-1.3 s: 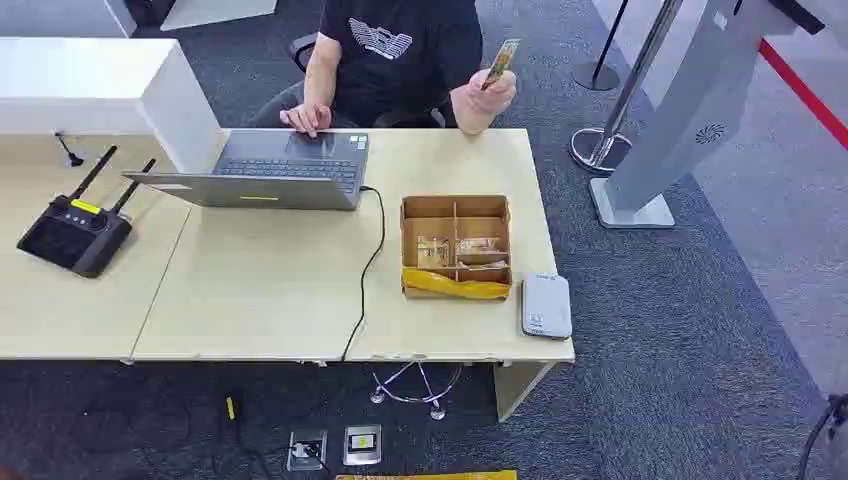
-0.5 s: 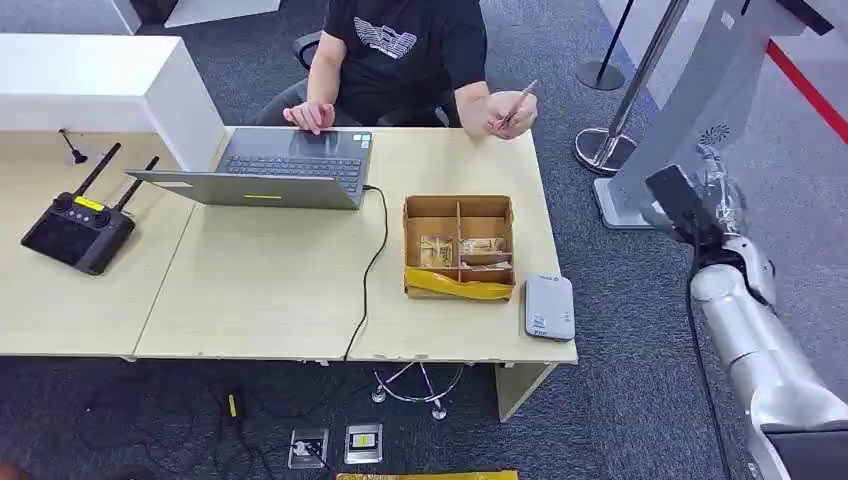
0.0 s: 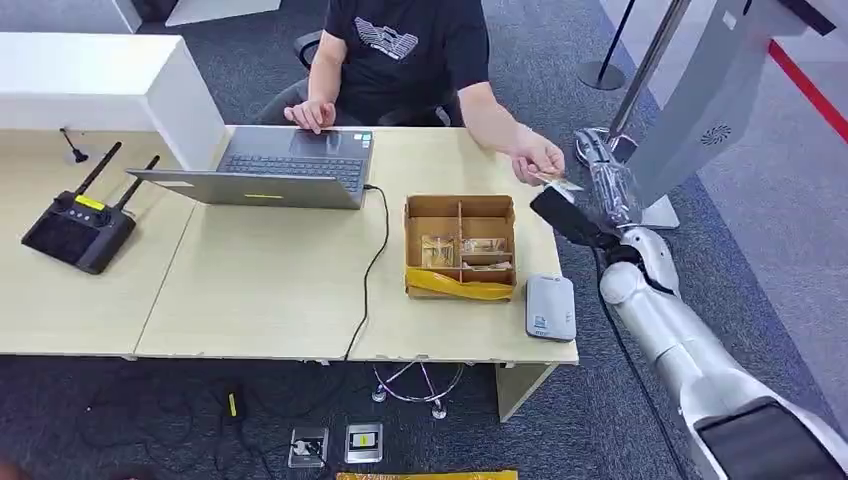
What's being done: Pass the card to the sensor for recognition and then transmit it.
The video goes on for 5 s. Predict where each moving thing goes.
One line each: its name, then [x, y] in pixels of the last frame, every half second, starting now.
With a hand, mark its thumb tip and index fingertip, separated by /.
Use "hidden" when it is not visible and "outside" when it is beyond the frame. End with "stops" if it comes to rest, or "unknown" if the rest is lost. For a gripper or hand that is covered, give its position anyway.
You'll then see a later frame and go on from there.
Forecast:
yellow card: [556, 180] [559, 183] [562, 187] [564, 190] [571, 223] [580, 256] [596, 280] [573, 285] [555, 288] [549, 291] [557, 283]
robot hand: [559, 190]/[580, 134] [558, 189]/[576, 148] [557, 188]/[571, 161] [556, 187]/[567, 175] [560, 223]/[571, 211] [567, 257]/[577, 245] [583, 281]/[594, 268] [561, 285]/[572, 273] [544, 288]/[554, 276] [538, 291]/[547, 279] [546, 281]/[554, 270]
human hand on the right: [543, 167]/[559, 171] [509, 133]/[518, 141] [475, 98]/[477, 112] [441, 64]/[436, 82] [413, 30]/[416, 37] [390, 3]/[400, 0] stops

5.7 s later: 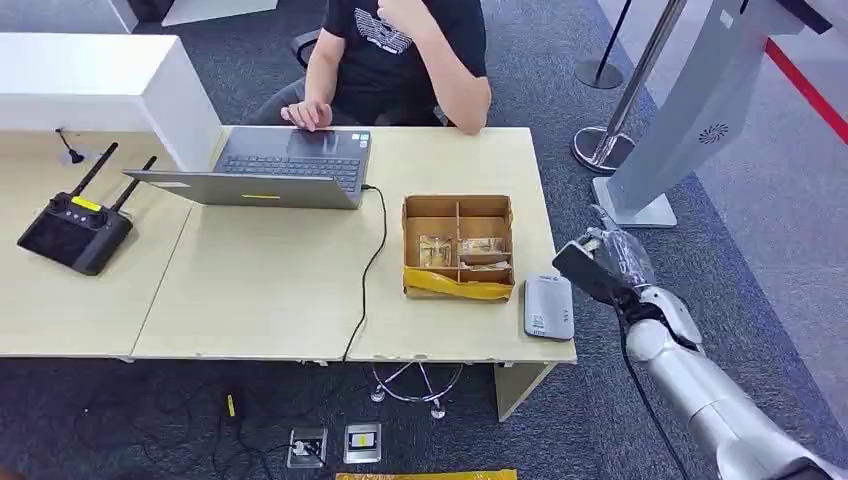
yellow card: [590, 247] [588, 263] [588, 276] [587, 272] [576, 238] [506, 157] [485, 152] [481, 162] [428, 60] [378, 12] [363, 4]
robot hand: [578, 245]/[588, 235] [576, 263]/[586, 252] [576, 274]/[587, 264] [576, 271]/[585, 260] [563, 238]/[573, 226] [490, 157]/[500, 143] [468, 149]/[478, 134] [462, 159]/[473, 141] [450, 184]/[460, 119] [465, 170]/[480, 114] [508, 198]/[525, 131]
human hand on the left: [326, 122]/[313, 130] [327, 122]/[314, 131] [326, 122]/[313, 131] [326, 122]/[313, 131] [326, 122]/[313, 131] [326, 122]/[313, 130] [326, 122]/[313, 130] [326, 122]/[313, 130] [343, 64]/[335, 72] [423, 3]/[441, 5] [423, 7]/[444, 10]
human hand on the right: [382, 4]/[379, 13] [380, 3]/[378, 13] [379, 3]/[376, 13] [379, 3]/[376, 14] [378, 5]/[375, 15] [404, 51]/[390, 38] [418, 110]/[433, 128] [431, 131]/[452, 156] [427, 78]/[407, 84] [391, 30]/[376, 36] [380, 15]/[366, 19]

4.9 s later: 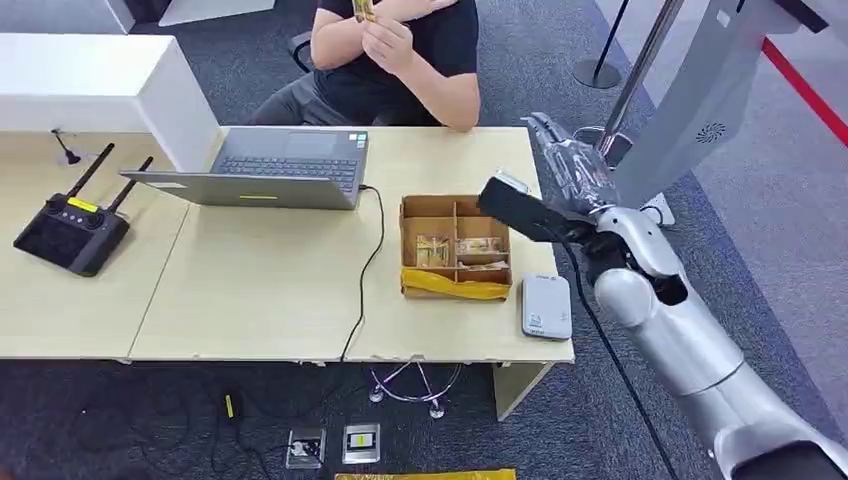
yellow card: [363, 4] hidden [396, 93] [407, 115] [418, 137] [423, 146] stops
robot hand: [507, 183]/[525, 119] [509, 256]/[527, 176] [497, 281]/[525, 212] [484, 283]/[513, 214] [471, 284]/[500, 215] [465, 286]/[494, 219] [463, 289]/[492, 224] [461, 291]/[489, 228] [460, 292]/[484, 230] [467, 288]/[471, 247] [472, 282]/[468, 261]
human hand on the left: [432, 0]/[454, 1] [387, 33]/[400, 42] [374, 52]/[382, 48] [358, 44]/[366, 46] [342, 36]/[350, 44] [329, 37]/[337, 47] [319, 42]/[327, 51] [309, 48]/[316, 56] [306, 91]/[299, 99] [306, 119]/[291, 125] [306, 123]/[290, 129]
human hand on the right: [379, 17]/[363, 24] [384, 7]/[378, 1] [400, 70]/[387, 62] [387, 56]/[375, 55] [375, 43]/[364, 47] [361, 29]/[351, 34] [347, 16]/[336, 19] [333, 3]/[322, 3] [378, 69]/[370, 77] [405, 119]/[404, 131] [405, 131]/[409, 143]

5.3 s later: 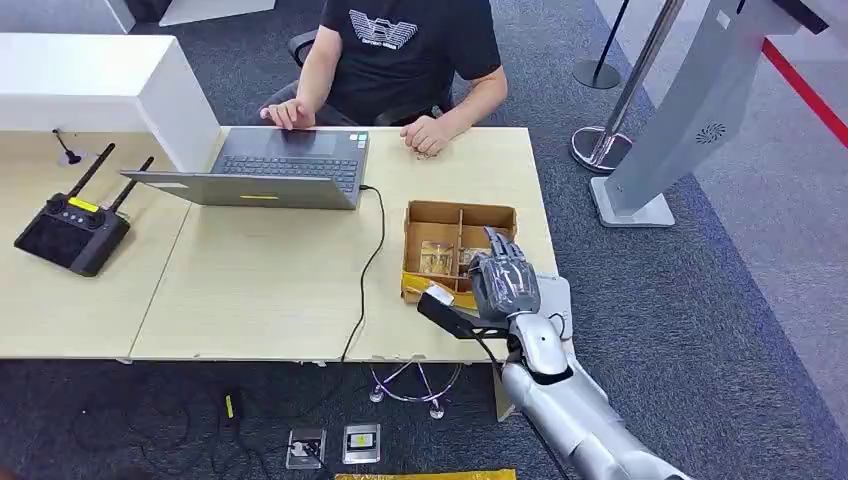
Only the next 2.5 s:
small wrapped card packet: [482, 270] [461, 218] [440, 166] [422, 126] [418, 131] [416, 134]
robot hand: [473, 278]/[472, 263] [452, 227]/[450, 210] [431, 176]/[428, 157] [412, 141]/[410, 115] [401, 167]/[405, 115] [394, 183]/[403, 115]
human hand on the right: [404, 133]/[408, 143] [405, 117]/[411, 130] [405, 101]/[415, 117] [408, 91]/[418, 108] [420, 100]/[418, 118] [427, 106]/[419, 125]

